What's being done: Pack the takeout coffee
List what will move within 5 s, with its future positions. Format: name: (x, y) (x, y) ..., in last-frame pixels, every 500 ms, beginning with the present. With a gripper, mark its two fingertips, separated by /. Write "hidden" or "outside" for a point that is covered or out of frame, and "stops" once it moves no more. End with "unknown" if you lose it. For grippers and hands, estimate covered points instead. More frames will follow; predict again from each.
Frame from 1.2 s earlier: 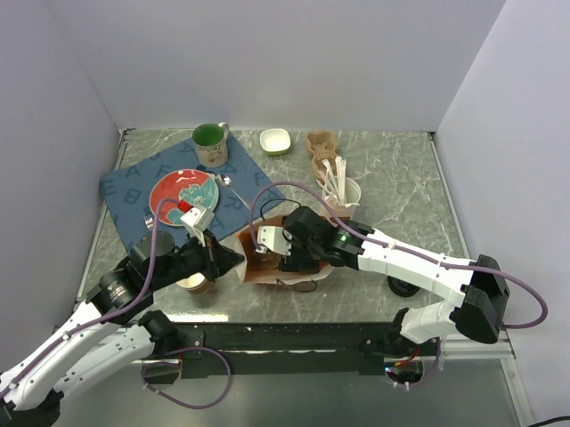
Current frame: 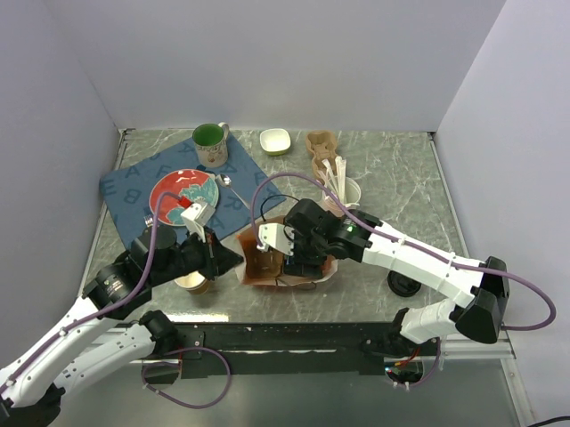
orange paper bag: (285, 252) (284, 249) (283, 245) (281, 238) (281, 234) stops
white wrapped straw: (341, 181) (341, 181) (341, 181) (341, 181) (341, 181) (341, 181) (341, 181) (341, 181) (344, 180) (350, 178) (354, 166)
robot's left gripper: (243, 257)/(243, 257) (237, 251)/(244, 253) (227, 235)/(246, 241) (219, 224)/(243, 232) (201, 202)/(231, 212) (193, 195)/(226, 206) (193, 196)/(226, 206) (194, 195)/(227, 206) (197, 193)/(230, 204) stops
robot's right gripper: (303, 269)/(305, 240) (298, 262)/(300, 238) (289, 249)/(290, 229) (287, 223)/(293, 203) (293, 178)/(308, 161) (358, 152)/(381, 151) (352, 194)/(367, 195) (353, 202)/(360, 202) (359, 197)/(359, 197) (363, 188)/(364, 188) (380, 172)/(380, 172)

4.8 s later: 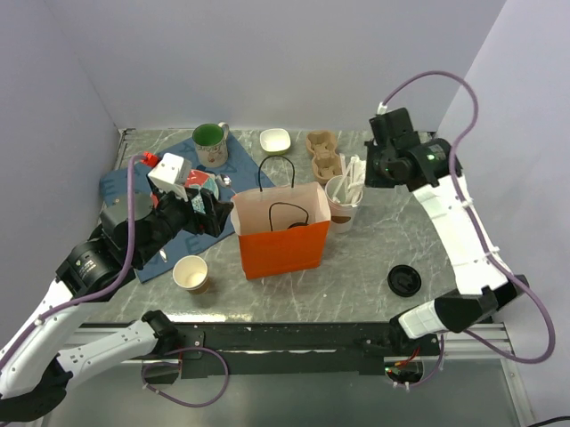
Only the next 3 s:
white wrapped straw: (354, 176) (354, 154) (300, 182) (281, 204) hidden hidden hidden
robot's left gripper: (198, 190)/(232, 202) (195, 191)/(228, 204) (186, 194)/(220, 208) (177, 197)/(210, 211) (178, 199)/(211, 213) (188, 192)/(219, 204) (190, 190)/(221, 200)
robot's right gripper: (372, 181)/(372, 181) (380, 165)/(380, 165) (339, 190)/(339, 189) (315, 198)/(316, 198) (313, 185)/(327, 181) (317, 191)/(344, 190) (319, 193)/(347, 194)

